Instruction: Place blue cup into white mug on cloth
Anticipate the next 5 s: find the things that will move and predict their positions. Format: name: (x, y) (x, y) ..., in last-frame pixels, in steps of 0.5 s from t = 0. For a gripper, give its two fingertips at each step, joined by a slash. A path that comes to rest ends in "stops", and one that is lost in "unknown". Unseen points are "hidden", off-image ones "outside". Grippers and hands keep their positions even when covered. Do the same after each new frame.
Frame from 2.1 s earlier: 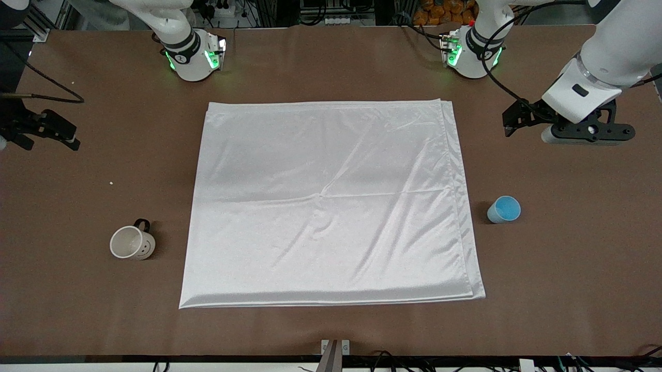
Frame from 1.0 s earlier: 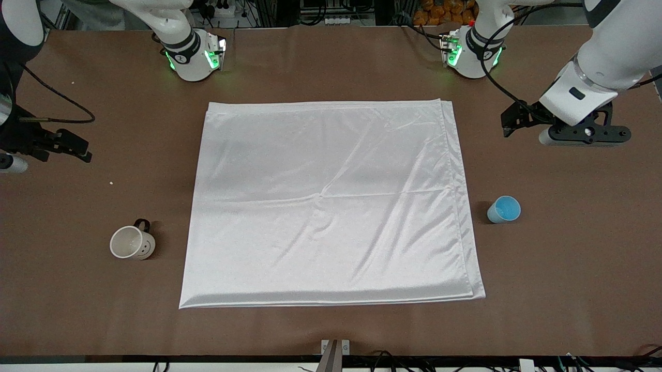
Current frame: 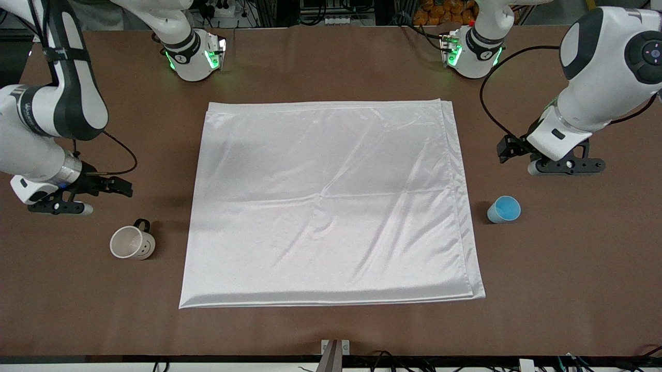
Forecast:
white mug: (132, 242) (132, 242) (132, 242) (132, 242) (133, 242) (133, 244) (133, 248) (132, 252) (143, 255) (172, 256) (239, 242)
robot's left gripper: (502, 161)/(531, 160) (506, 168)/(519, 167) (507, 175)/(517, 174) (494, 193)/(516, 193) (487, 208)/(509, 208) (487, 217)/(508, 217) (484, 218)/(504, 218) (486, 218)/(506, 218) (489, 214)/(509, 213) (486, 211)/(499, 211) (491, 213)/(493, 213)
robot's right gripper: (99, 193)/(130, 194) (112, 202)/(139, 203) (120, 209)/(146, 209) (126, 215)/(152, 214) (127, 223)/(154, 222) (125, 232)/(152, 231) (132, 235)/(148, 234) (139, 235)/(144, 235) (145, 238)/(150, 238) (180, 237)/(186, 238) (245, 225)/(250, 225)

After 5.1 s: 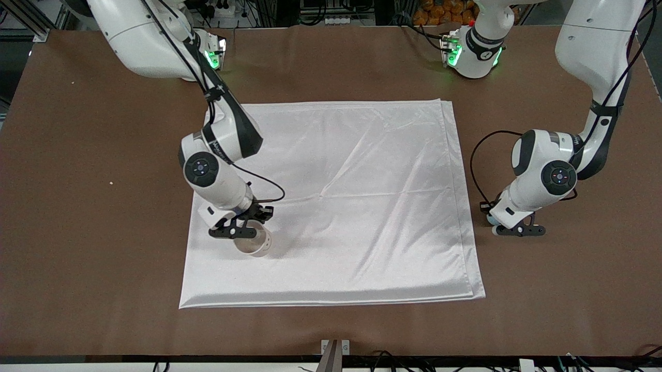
white mug: (252, 240) (274, 227) (295, 214) (308, 207) stops
blue cup: hidden hidden hidden hidden hidden (435, 162) (386, 155) (341, 157) (326, 181) (322, 195) (317, 200)
robot's left gripper: (491, 214)/(492, 214) (493, 209)/(494, 209) (505, 191)/(507, 191) (495, 179)/(496, 179) (467, 170)/(469, 170) (423, 148)/(425, 148) (367, 135)/(368, 136) (330, 146)/(331, 147) (323, 183)/(324, 184) (318, 188)/(318, 189) (312, 192)/(313, 193)
robot's right gripper: (257, 220)/(263, 220) (301, 197)/(306, 197) (310, 190)/(315, 189) (304, 191)/(316, 191) (297, 192)/(325, 194) (251, 194)/(282, 195) (178, 222)/(211, 222) (147, 228)/(178, 228) (150, 216)/(179, 217) (144, 200)/(173, 201) (118, 178)/(151, 180)

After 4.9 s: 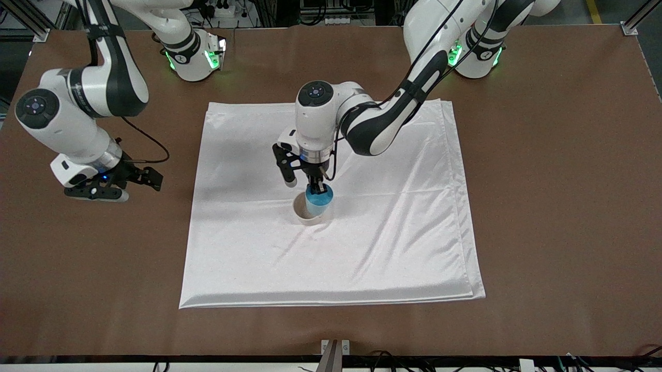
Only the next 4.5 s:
blue cup: (319, 199) (311, 203) (309, 206) stops
robot's left gripper: (313, 192)/(314, 193) (306, 194)/(307, 195) (305, 193)/(307, 197) (299, 184)/(309, 205) (305, 167)/(322, 191) (344, 134)/(374, 154) (394, 125)/(431, 138) (438, 133)/(478, 138) (465, 142)/(504, 143) (504, 128)/(545, 127)
robot's right gripper: (126, 186)/(157, 188) (80, 156)/(119, 159) (36, 137)/(80, 139) (33, 132)/(79, 129) (33, 132)/(79, 128) (28, 130)/(73, 128) (23, 126)/(67, 125) stops

